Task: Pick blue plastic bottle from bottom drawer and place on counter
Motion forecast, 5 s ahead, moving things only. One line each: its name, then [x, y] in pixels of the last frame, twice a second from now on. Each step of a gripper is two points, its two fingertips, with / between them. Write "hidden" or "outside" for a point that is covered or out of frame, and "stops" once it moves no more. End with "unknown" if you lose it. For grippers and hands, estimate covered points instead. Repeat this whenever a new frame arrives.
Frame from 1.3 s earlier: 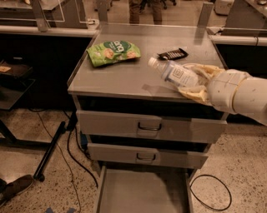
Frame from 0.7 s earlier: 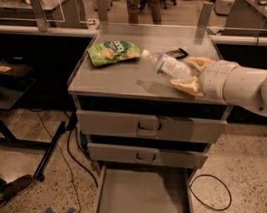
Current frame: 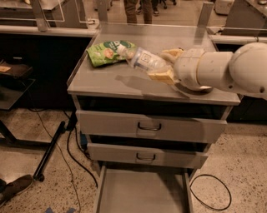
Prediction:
plastic bottle with blue and white label: [146, 61] [145, 60] [139, 58] [133, 56] [131, 57] [133, 64] [135, 69] [135, 69] [136, 69] stops
robot gripper: [147, 74]/[155, 56] [146, 73]/[154, 55] [139, 67]/[146, 51] [131, 63]/[137, 48] [129, 63]/[134, 50] [131, 69]/[136, 55] [133, 74]/[137, 60] [133, 74]/[138, 60] [134, 74]/[138, 60] [134, 77]/[141, 57] [136, 87]/[151, 49]

